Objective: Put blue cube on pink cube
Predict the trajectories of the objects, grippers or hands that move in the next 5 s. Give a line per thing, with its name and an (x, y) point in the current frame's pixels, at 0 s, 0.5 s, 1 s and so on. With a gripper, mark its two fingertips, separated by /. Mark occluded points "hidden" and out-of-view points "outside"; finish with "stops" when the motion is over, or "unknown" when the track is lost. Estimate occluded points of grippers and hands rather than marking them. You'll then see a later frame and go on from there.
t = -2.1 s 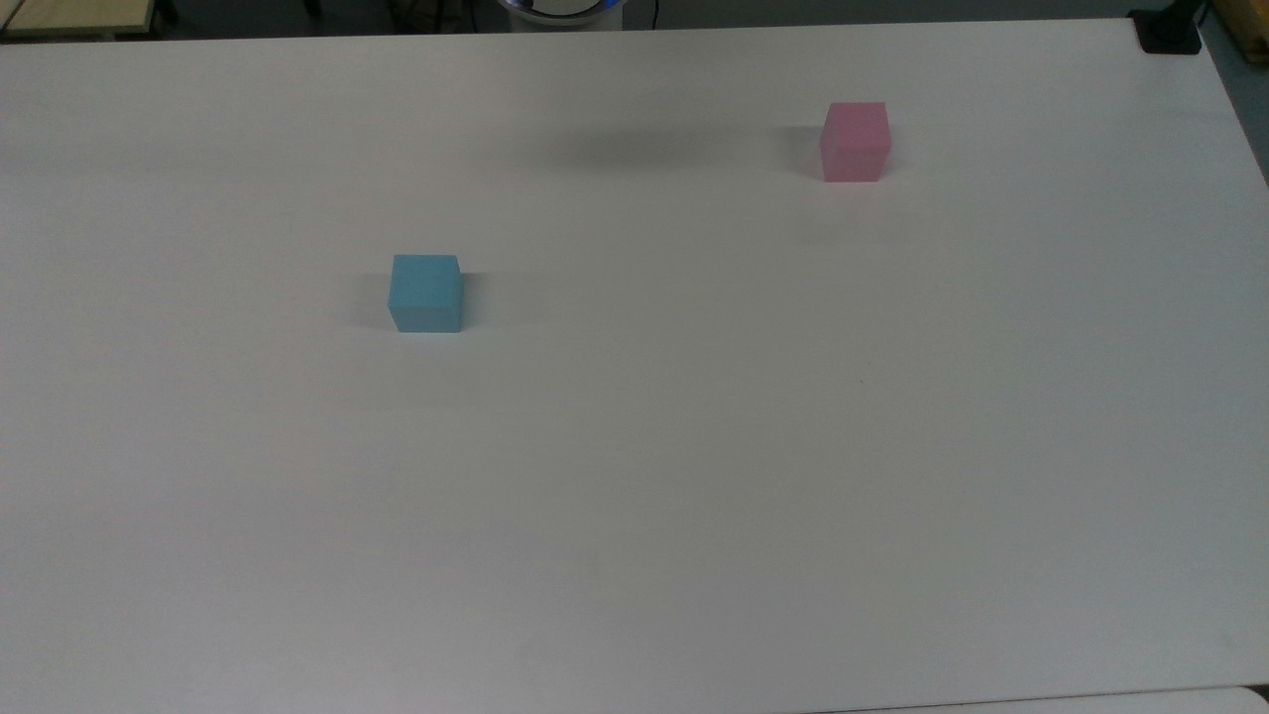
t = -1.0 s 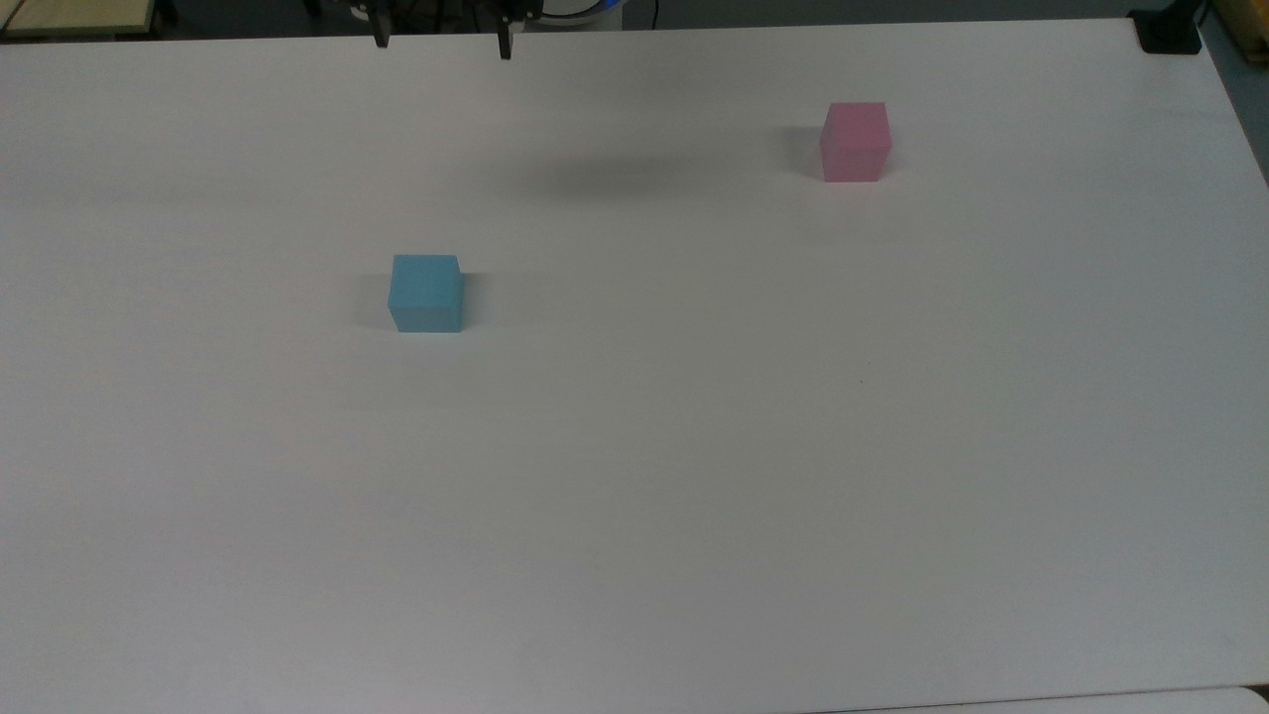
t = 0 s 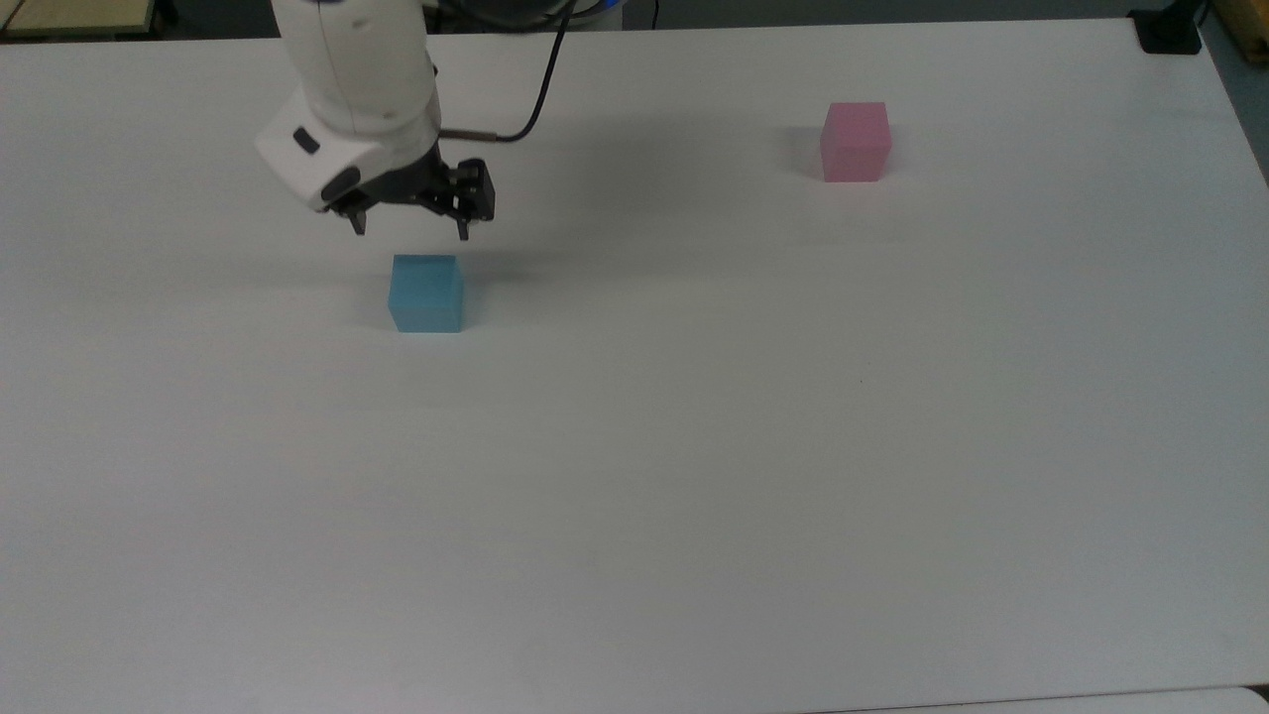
blue cube: (426, 294) (426, 294) (426, 294) (421, 295) (402, 243) (378, 135) (490, 144) (704, 132) (867, 80) (945, 24) (935, 15)
gripper: (368, 226)/(461, 232) (382, 277)/(468, 280) (375, 277)/(459, 280) (387, 305)/(453, 307) (378, 287)/(438, 289) (349, 144)/(421, 147) (453, 156)/(527, 159) (663, 143)/(735, 145) (826, 98)/(895, 99) (912, 32)/(976, 30) (902, 23)/(962, 23)

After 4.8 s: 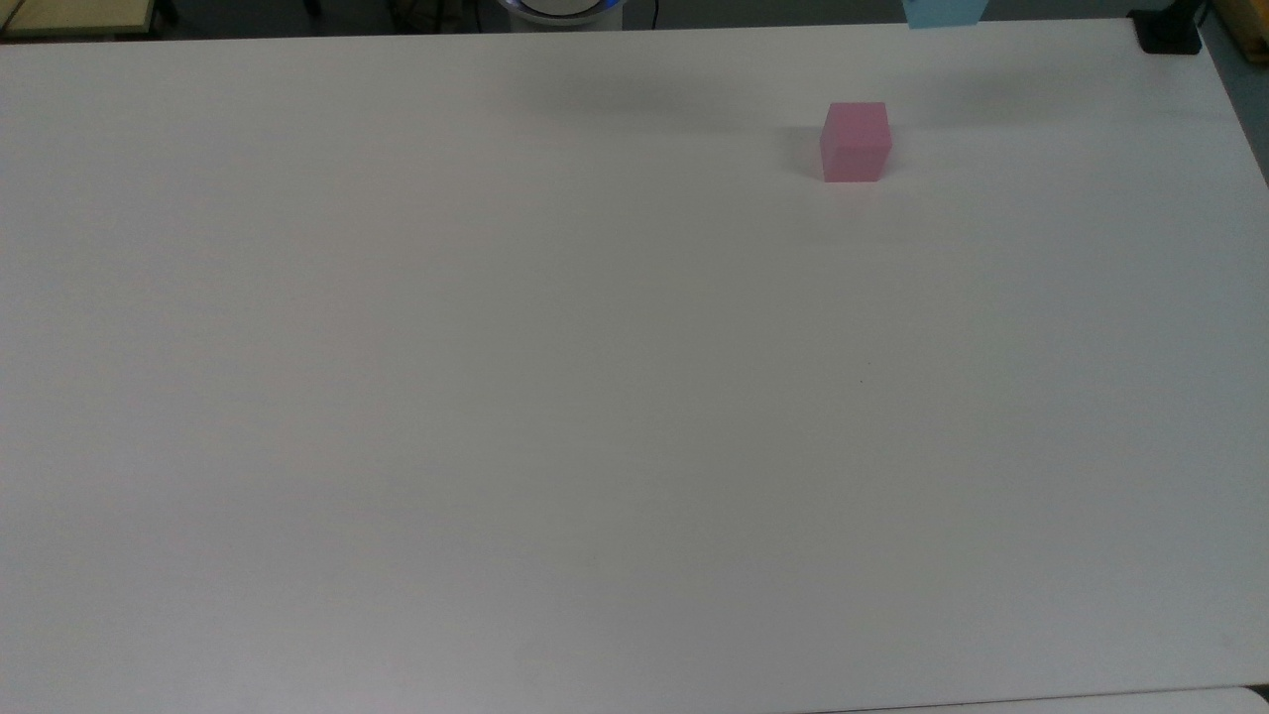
blue cube: (950, 0) (902, 50) (889, 70) (886, 86) (873, 101) stops
gripper: (912, 0)/outside (868, 71)/(924, 74) (858, 91)/(912, 93) (858, 105)/(912, 105) (846, 121)/(899, 122) (833, 118)/(913, 119) (859, 35)/(949, 37) outside outside outside/(598, 1) (443, 18)/(556, 27)

